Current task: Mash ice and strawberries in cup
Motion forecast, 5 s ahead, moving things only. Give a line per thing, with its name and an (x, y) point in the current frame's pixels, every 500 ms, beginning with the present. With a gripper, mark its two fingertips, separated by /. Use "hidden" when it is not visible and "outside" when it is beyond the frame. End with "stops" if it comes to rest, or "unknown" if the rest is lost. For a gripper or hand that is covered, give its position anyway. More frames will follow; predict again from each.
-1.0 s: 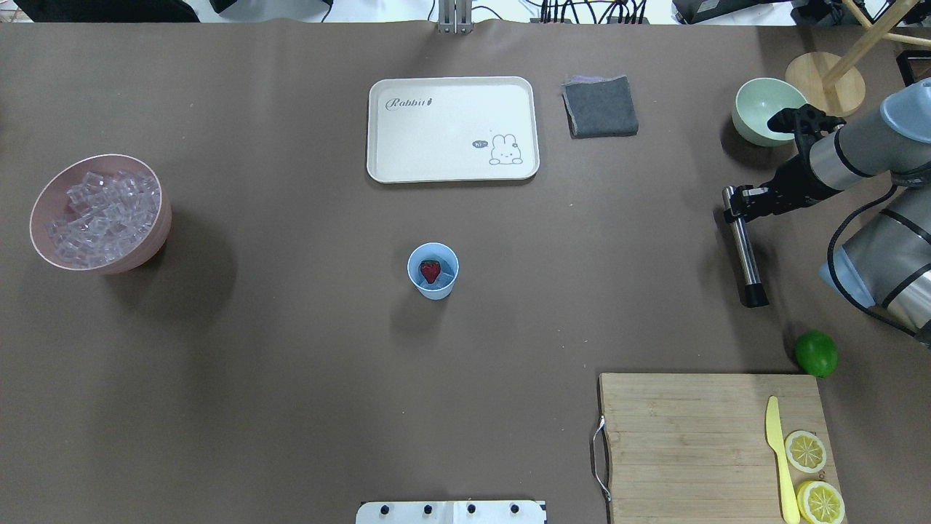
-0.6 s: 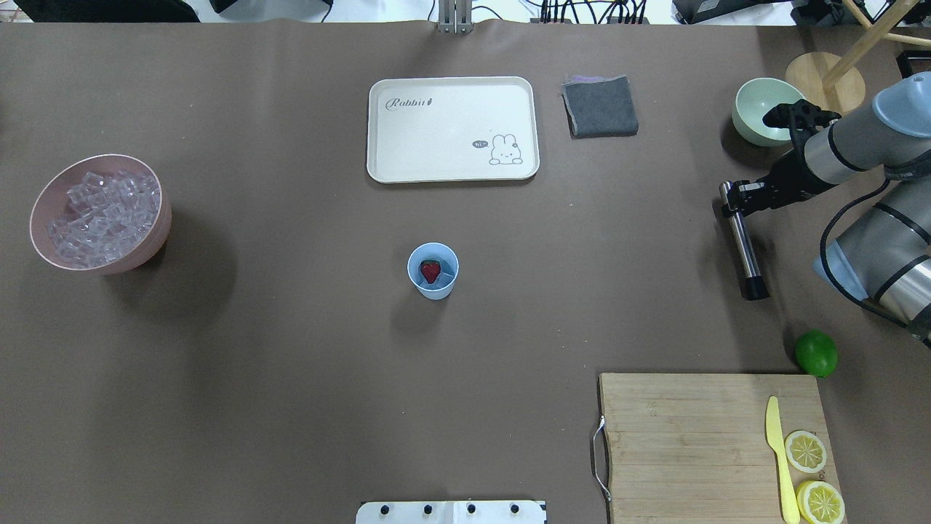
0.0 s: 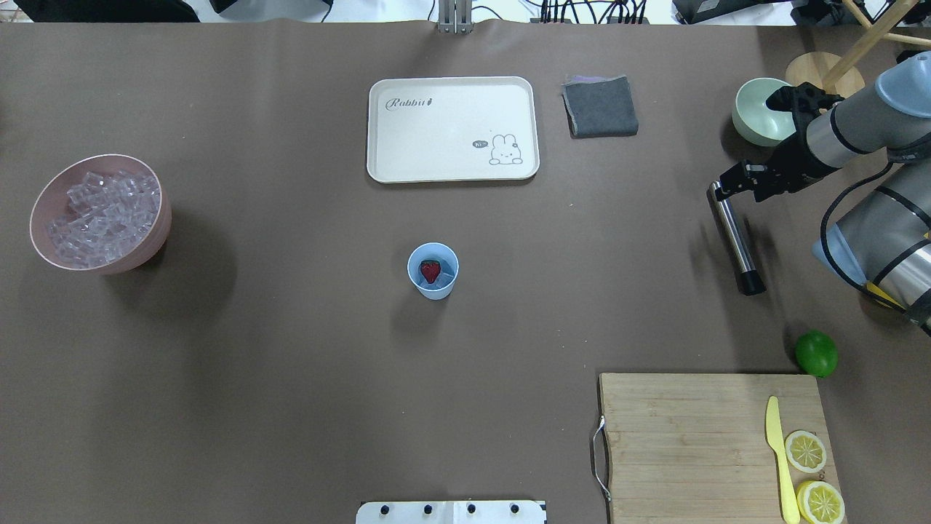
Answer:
robot's left gripper: outside outside outside outside outside outside/(5, 84) outside/(13, 90) outside/(18, 103) outside outside outside
robot's right gripper: (719, 196)/(752, 197) (752, 166)/(796, 171) (825, 132)/(867, 144) (869, 116)/(914, 129) (891, 129)/outside (907, 159)/outside (917, 167)/outside (915, 168)/outside (911, 164)/outside stops

